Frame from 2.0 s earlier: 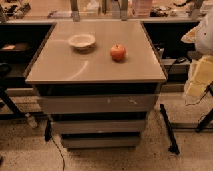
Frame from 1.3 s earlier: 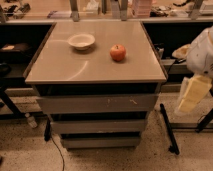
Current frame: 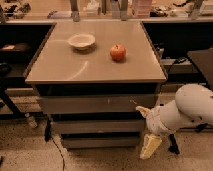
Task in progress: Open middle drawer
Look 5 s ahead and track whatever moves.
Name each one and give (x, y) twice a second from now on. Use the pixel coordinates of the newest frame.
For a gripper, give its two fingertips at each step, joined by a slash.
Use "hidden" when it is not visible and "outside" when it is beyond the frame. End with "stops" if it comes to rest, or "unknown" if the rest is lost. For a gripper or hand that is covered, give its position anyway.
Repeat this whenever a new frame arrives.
gripper: (136, 108)/(143, 158) (134, 110)/(141, 159) (134, 116)/(138, 162) (138, 118)/(140, 159) (143, 114)/(142, 150) (141, 112)/(140, 148) (140, 112)/(139, 147) (133, 114)/(133, 148) (128, 115)/(129, 148) (126, 114)/(126, 147) (125, 112)/(125, 143)

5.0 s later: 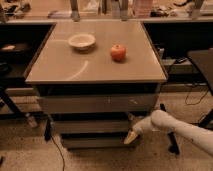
grey wooden drawer: (99, 124) (99, 124) (99, 124) (99, 127) (99, 128) (99, 128) (99, 127) (98, 128) (98, 131) stops
gripper: (125, 112)/(125, 143) (126, 113)/(124, 140) (124, 114)/(122, 132) (123, 119)/(122, 132) (123, 121)/(123, 132) (123, 121)/(123, 132) (123, 120)/(122, 131) (124, 121)/(124, 133) (126, 127)/(125, 137) (127, 129)/(126, 139) (127, 128)/(126, 139)

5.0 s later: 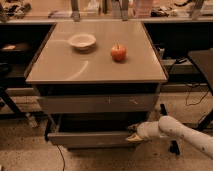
grey wooden drawer: (99, 132) (99, 132) (99, 132) (98, 134) (98, 136) (98, 137) (98, 138) (98, 138) (98, 138) (98, 139) (98, 140)
gripper: (127, 128)/(126, 139) (127, 129)/(126, 139) (127, 129)/(126, 139) (129, 130)/(129, 145) (129, 136)/(130, 147) (130, 138)/(130, 149) (130, 140)/(131, 151) (131, 139)/(132, 153) (132, 136)/(135, 161) (134, 136)/(137, 163) (135, 144)/(136, 157)

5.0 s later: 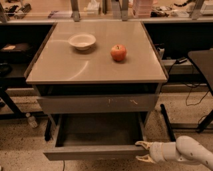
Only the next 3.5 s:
grey wooden drawer: (98, 140) (98, 141) (98, 143) (98, 144) (98, 144) (98, 144) (98, 145) (98, 147)
gripper: (135, 144)/(136, 157) (136, 146)/(137, 159) (136, 149)/(137, 160) (136, 150)/(137, 161) (136, 150)/(137, 161) (136, 151)/(139, 168) (137, 152)/(139, 167) (139, 155)/(140, 167)

